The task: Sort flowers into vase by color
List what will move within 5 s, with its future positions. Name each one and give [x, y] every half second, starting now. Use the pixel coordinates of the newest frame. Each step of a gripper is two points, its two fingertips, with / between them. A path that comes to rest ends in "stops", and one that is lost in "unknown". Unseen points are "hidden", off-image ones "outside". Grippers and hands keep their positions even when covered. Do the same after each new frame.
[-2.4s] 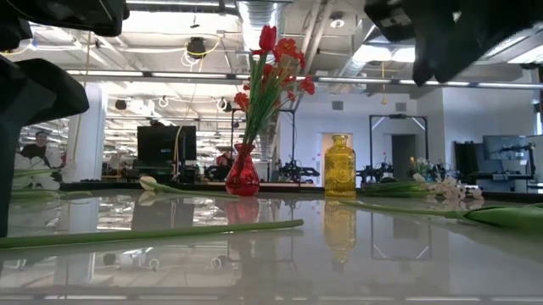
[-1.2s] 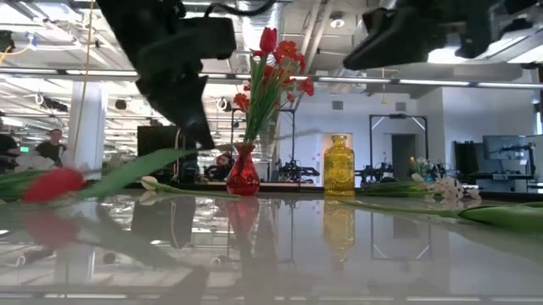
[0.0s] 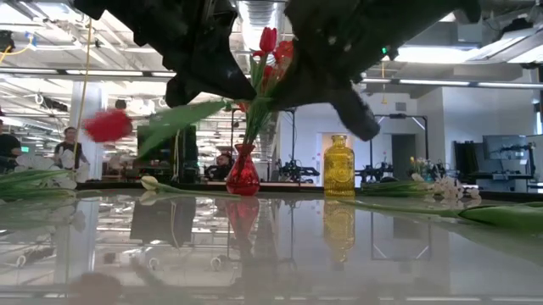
red tulip with broad leaves: [170, 121] [208, 83] [403, 21] [361, 32] [351, 43] [345, 48] [298, 54] [227, 51] [230, 53] [233, 59] [235, 78]
robot's left gripper: [254, 98]/[254, 98] [246, 68]/[249, 66] [273, 44]/[275, 38] [327, 1]/outside outside outside [290, 4]/[290, 4] [236, 56]/[236, 56] [238, 60]/[238, 60] [245, 79]/[245, 79] [241, 90]/[241, 90]
robot's right gripper: [273, 108]/[272, 106] [324, 85]/[324, 85] outside outside outside [323, 4]/[322, 8] [316, 34]/[305, 49] [329, 39]/[312, 54] [331, 48]/[314, 62] [332, 54]/[314, 67] [325, 61]/[311, 73]

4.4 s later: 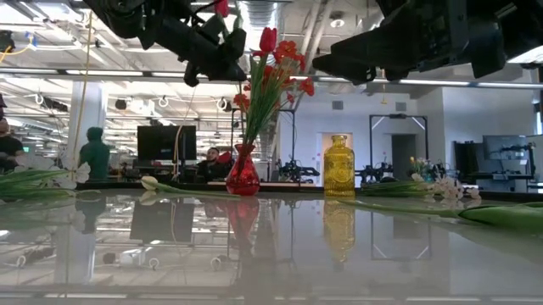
red tulip with broad leaves: [232, 55] [235, 74] [237, 93] [239, 100] stops
peach tulip: [492, 215] [492, 215] [492, 215] [492, 215] [492, 215] [492, 215] [492, 215] [492, 215] [492, 215] [509, 179] [456, 167]
robot's left gripper: [246, 78]/[246, 78] [242, 88]/[242, 88] [247, 116]/[247, 116] [248, 123]/[248, 123] [244, 123]/[248, 121] [235, 103]/[241, 100] [206, 104]/[212, 99] [213, 71]/[215, 64] [227, 50]/[227, 43] [227, 49]/[228, 42] [229, 44]/[229, 36]
robot's right gripper: [332, 52]/[314, 65] [325, 61]/[311, 72] [325, 62]/[311, 73] [361, 41]/[342, 54] [418, 31]/[389, 52] [434, 48]/[401, 66] [450, 127]/[402, 122] [453, 195]/[395, 166] [488, 235]/[416, 216] [507, 200]/[505, 200] [423, 41]/[423, 41]

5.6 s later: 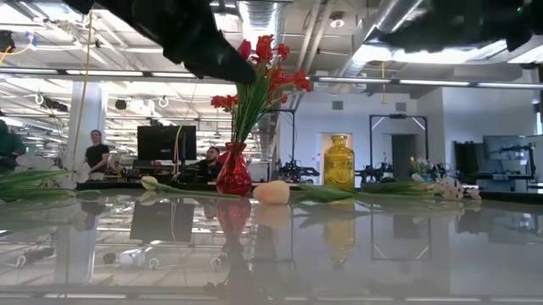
peach tulip: [327, 194] [327, 194] [327, 194] [327, 194] [329, 167] [338, 178] [347, 188] [353, 194] [366, 140] [387, 34] [377, 37]
robot's left gripper: [256, 80]/[254, 76] [264, 88]/[262, 84] [266, 84]/[263, 81] [269, 79]/[266, 75] [265, 86]/[261, 82] [265, 84]/[260, 81] [271, 77]/[266, 73] [270, 78]/[266, 74] [268, 81]/[263, 78] [266, 85]/[261, 82] [271, 39]/[264, 28]
robot's right gripper: [379, 39]/[378, 39] [380, 126]/[376, 128] [395, 177]/[378, 178] [380, 203]/[368, 202] [373, 112]/[373, 112] [380, 53]/[378, 56] [425, 172]/[405, 176] [415, 220]/[399, 217] [410, 163]/[410, 163] outside [340, 0]/[340, 1]

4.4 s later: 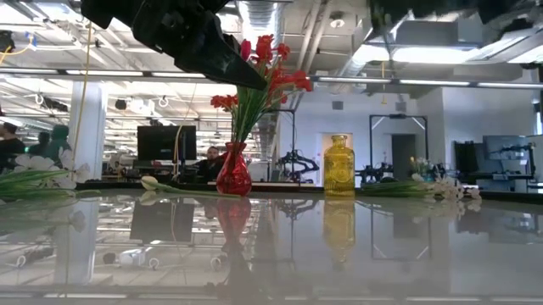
peach tulip: [389, 34] [379, 37] [368, 40] [357, 42] [349, 48] [348, 48] [345, 51] [340, 66] [339, 92] [340, 113] [342, 114]
robot's left gripper: [265, 85]/[261, 82] [274, 58]/[269, 50] [242, 41]/[236, 29] [238, 40]/[235, 28] [235, 60]/[233, 50] [237, 66]/[236, 57] [237, 66]/[236, 56] [237, 66]/[235, 57] [235, 74]/[233, 65] [224, 108]/[228, 101] [193, 156]/[204, 150]
robot's right gripper: outside outside [375, 17]/[375, 17] [353, 51]/[353, 51] [343, 62]/[343, 63] [342, 55]/[342, 55] [340, 58]/[340, 58] [335, 76]/[336, 77] [340, 103]/[343, 109] [353, 104]/[356, 112] [354, 87]/[352, 97]

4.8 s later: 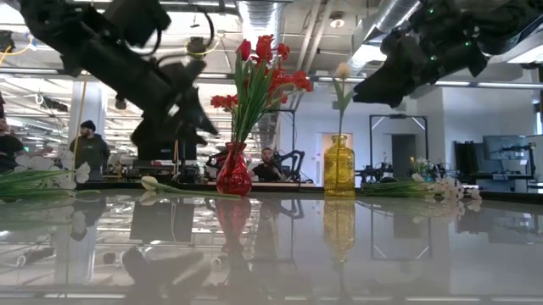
red tulip with broad leaves: [240, 97] [240, 97] [240, 97] [250, 108] [257, 163] [270, 176] [275, 176] stops
red glass vase: [234, 173] [234, 173] [234, 173] [242, 172] [260, 177] stops
bunch of small red flowers: [259, 92] [259, 92] [259, 92] [261, 109] [262, 164] [263, 176] [266, 175] stops
red tulip: [253, 93] [253, 93] [253, 93] [262, 110] [274, 165] [278, 177] stops
robot's left gripper: [207, 143]/[216, 135] [181, 164]/[193, 158] [196, 143]/[198, 144] [182, 183]/[176, 187] [178, 183]/[172, 185] [183, 183]/[182, 184] [229, 155]/[230, 155] [254, 162]/[267, 156] [254, 170]/[273, 165] [251, 170]/[272, 166] [257, 187]/[279, 184]
robot's right gripper: [354, 90]/[353, 100] [355, 85]/[351, 95] [356, 87]/[352, 97] [367, 86]/[359, 99] [369, 88]/[360, 101] [361, 94]/[358, 106] [362, 96]/[360, 108] [382, 118]/[376, 128] [395, 127]/[386, 135] [399, 131]/[390, 138] [405, 133]/[396, 139]

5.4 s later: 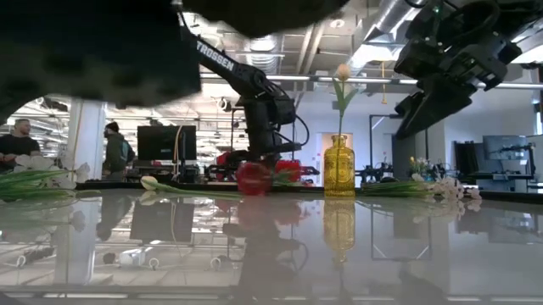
red tulip with broad leaves: [279, 174] [294, 149] [281, 127] [259, 92] [251, 81] [252, 67] [295, 95] [345, 124] [395, 126] [417, 197] [417, 197]
red glass vase: [255, 178] [247, 163] [243, 168] [227, 169] [216, 169] [206, 169] [216, 170] [232, 173] [242, 178] stops
bunch of small red flowers: [273, 174] [293, 154] [273, 122] [245, 87] [234, 77] [234, 68] [285, 116] [338, 166] [363, 185] stops
red tulip: [278, 175] [290, 148] [275, 124] [253, 93] [245, 83] [245, 72] [289, 113] [335, 160] [358, 181] [358, 176] [358, 176]
robot's left gripper: [264, 190]/[266, 189] [277, 152]/[277, 152] [269, 138]/[269, 138] [237, 120]/[237, 120] [231, 124]/[231, 124] [221, 113]/[223, 113] [209, 84]/[220, 82] [177, 119]/[188, 116] [253, 112]/[257, 110] [274, 166]/[270, 166] [265, 190]/[268, 191]
robot's right gripper: [408, 130]/[398, 137] [419, 126]/[406, 134] [434, 121]/[416, 130] [408, 101]/[393, 110] [353, 86]/[344, 93] [292, 116]/[288, 120] [255, 145]/[254, 148] [270, 181]/[270, 182] [378, 194]/[369, 197] [418, 205]/[407, 209] [421, 208]/[408, 211]

